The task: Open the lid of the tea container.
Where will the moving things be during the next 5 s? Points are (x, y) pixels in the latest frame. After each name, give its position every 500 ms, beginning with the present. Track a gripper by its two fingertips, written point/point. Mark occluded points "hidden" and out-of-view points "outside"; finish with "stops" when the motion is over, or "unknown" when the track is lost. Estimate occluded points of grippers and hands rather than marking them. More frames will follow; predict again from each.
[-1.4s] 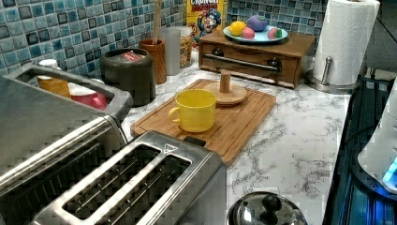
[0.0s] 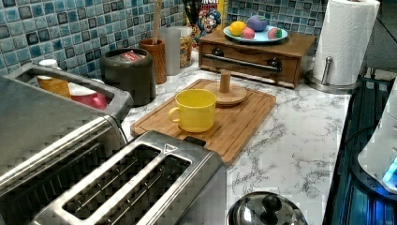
black robot gripper: (193, 25)/(226, 22) (199, 37)/(231, 34) (201, 45)/(233, 42) (203, 53)/(235, 50) (208, 64)/(239, 61) (214, 76)/(244, 71) (217, 84)/(246, 80) (215, 88)/(245, 86) (216, 90)/(238, 88) (217, 91)/(231, 90) (214, 90)/(225, 90)

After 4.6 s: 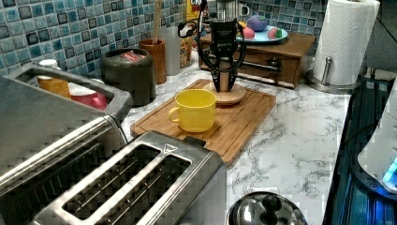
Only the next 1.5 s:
round wooden lid with peg handle: (224, 92) (219, 91) (212, 82) (202, 65)
black robot gripper: (218, 91)/(230, 90) (213, 90)/(224, 90) (206, 83)/(218, 82) (197, 66)/(209, 64)

